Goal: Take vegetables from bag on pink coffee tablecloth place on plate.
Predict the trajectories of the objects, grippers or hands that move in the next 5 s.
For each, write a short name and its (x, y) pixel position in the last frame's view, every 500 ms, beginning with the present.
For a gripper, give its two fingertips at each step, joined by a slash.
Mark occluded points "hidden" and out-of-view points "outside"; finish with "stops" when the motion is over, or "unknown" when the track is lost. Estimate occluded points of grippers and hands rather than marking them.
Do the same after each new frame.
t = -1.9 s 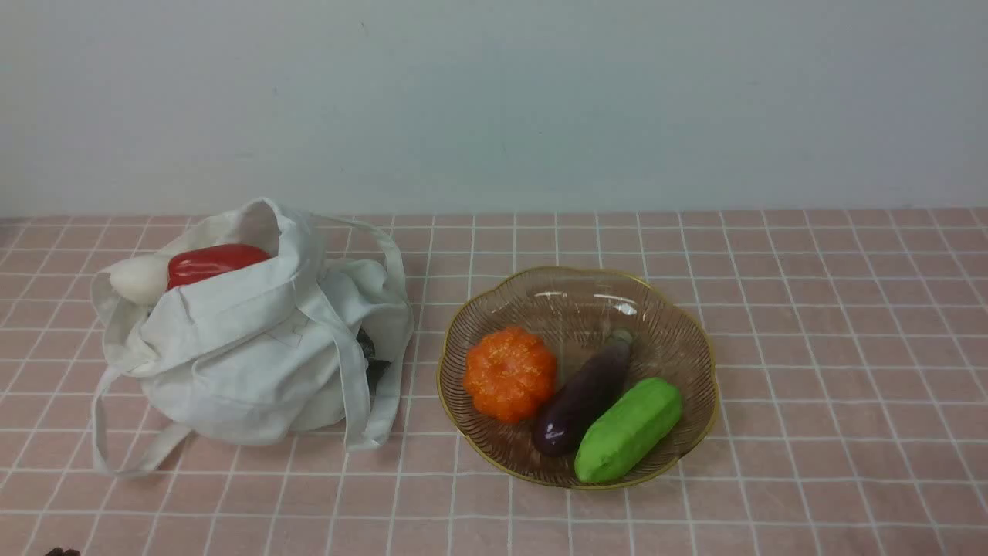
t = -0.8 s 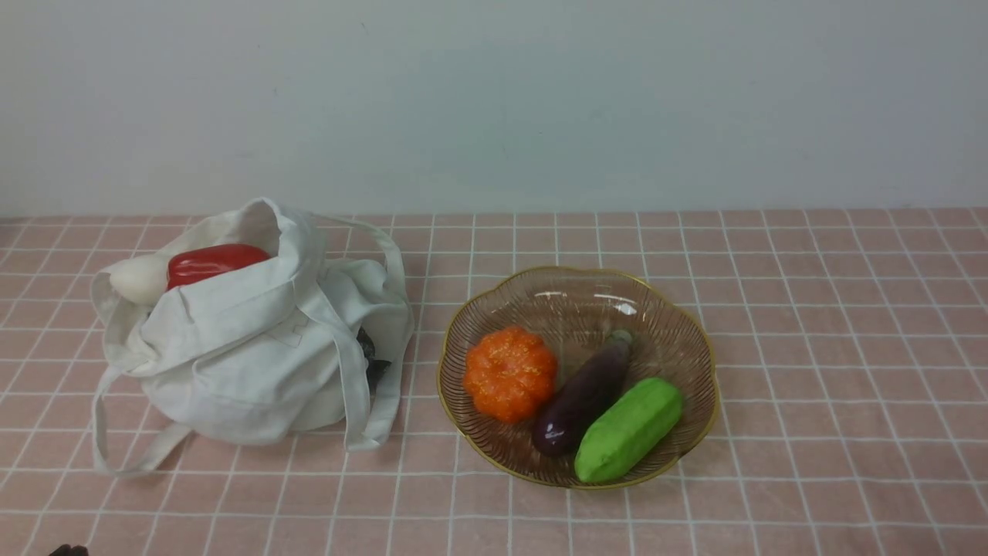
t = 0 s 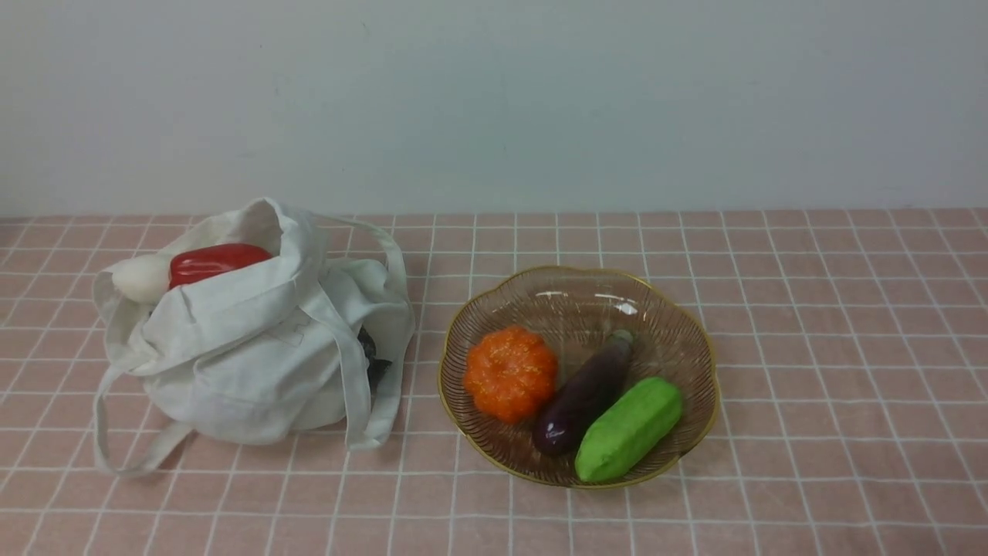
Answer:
white radish with green leaves: (173, 276) (173, 276) (173, 276) (173, 276) (173, 284) (173, 284) (173, 284) (173, 285) (177, 291) (182, 297) (184, 299)
red bell pepper: (218, 269) (218, 269) (218, 269) (218, 269) (230, 273) (235, 280) (235, 280) (235, 280) hidden hidden hidden
robot's left gripper: outside (158, 275)/(158, 275) (174, 234)/(177, 235) (160, 251)/(214, 272) (192, 290)/(225, 304) (195, 262)/(195, 262) (139, 207)/(145, 210) (125, 254)/(169, 280) (146, 284)/(175, 302) (157, 284)/(157, 284) (147, 271)/(190, 295)

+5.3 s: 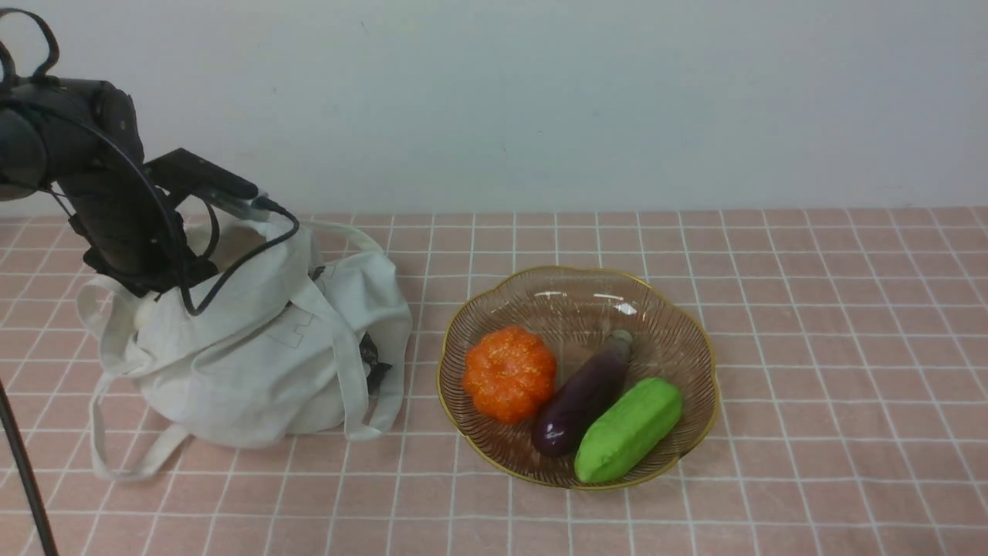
white radish with green leaves: (185, 301) hidden hidden (185, 286) hidden hidden (155, 243) (191, 244) (391, 290) (591, 335) (590, 347)
robot's left gripper: (154, 293)/(197, 317) (163, 311)/(194, 328) (129, 232)/(129, 232) (155, 283)/(174, 292) (157, 309)/(202, 332) (136, 286)/(184, 303) (74, 236)/(134, 252) (73, 276)/(140, 283) (357, 261)/(415, 276) (534, 358)/(584, 381) (525, 355)/(591, 377)

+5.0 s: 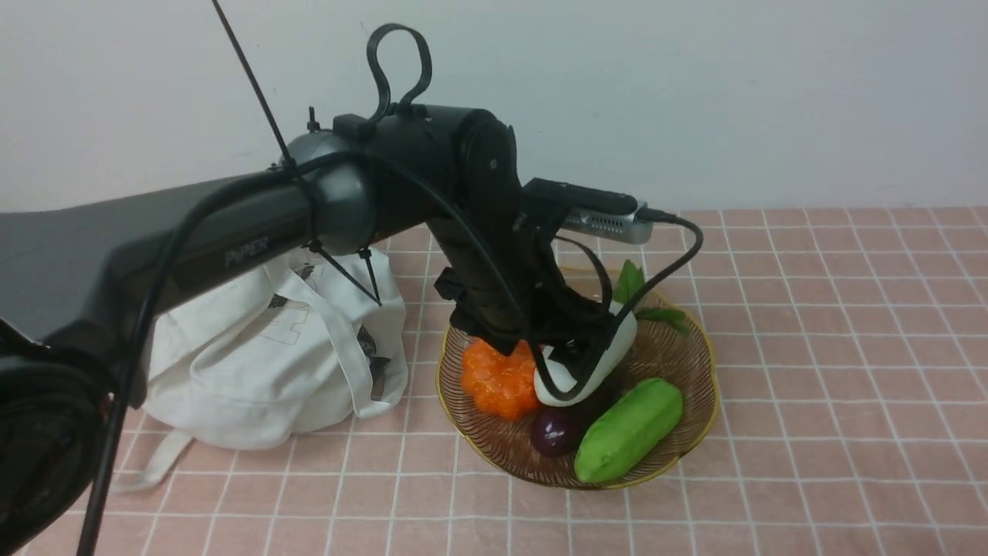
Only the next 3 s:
robot's left gripper: (525, 355)/(591, 377) (535, 165)/(537, 166) (400, 153)/(400, 153) (316, 346)/(316, 346) (59, 406)/(59, 406) (51, 551)/(51, 551) outside

